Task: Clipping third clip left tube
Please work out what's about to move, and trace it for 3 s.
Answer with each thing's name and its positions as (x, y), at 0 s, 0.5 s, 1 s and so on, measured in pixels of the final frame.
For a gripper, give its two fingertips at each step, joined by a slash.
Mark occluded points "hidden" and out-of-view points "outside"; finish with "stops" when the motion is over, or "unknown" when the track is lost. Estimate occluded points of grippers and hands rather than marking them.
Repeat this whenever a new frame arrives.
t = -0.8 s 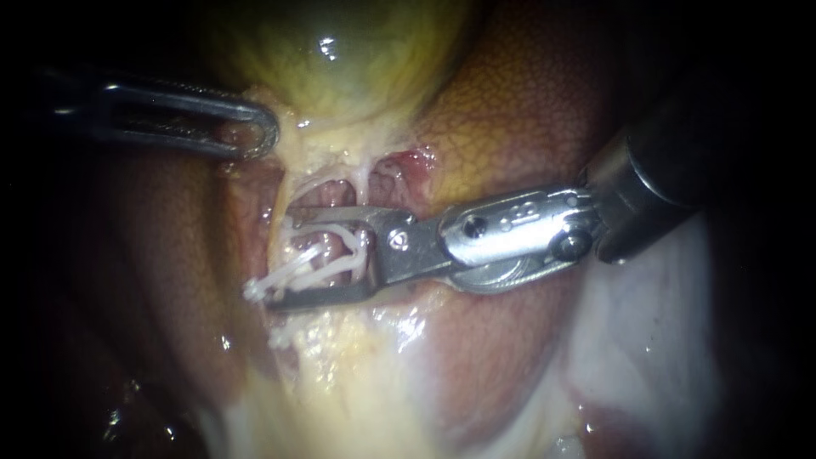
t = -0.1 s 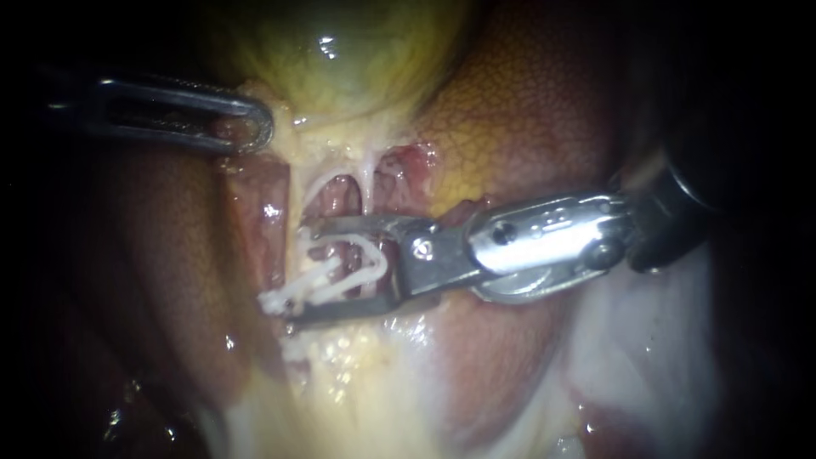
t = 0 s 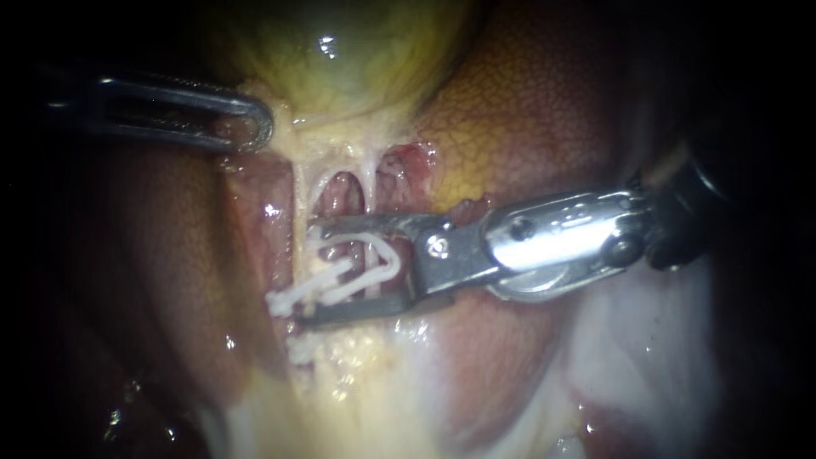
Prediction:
white surgical clip: (357, 265) (399, 266) (393, 269) (388, 250) (370, 246) (338, 231) (318, 213)
pale yellow tissue tube: (307, 259) (328, 258) (330, 258) (330, 258) (328, 258) (330, 258) (337, 254)
right gripper: (310, 229)/(298, 320) (349, 235)/(347, 329) (348, 238)/(345, 321) (347, 226)/(348, 303) (320, 219)/(324, 295) (282, 210)/(301, 278) (258, 194)/(275, 263)

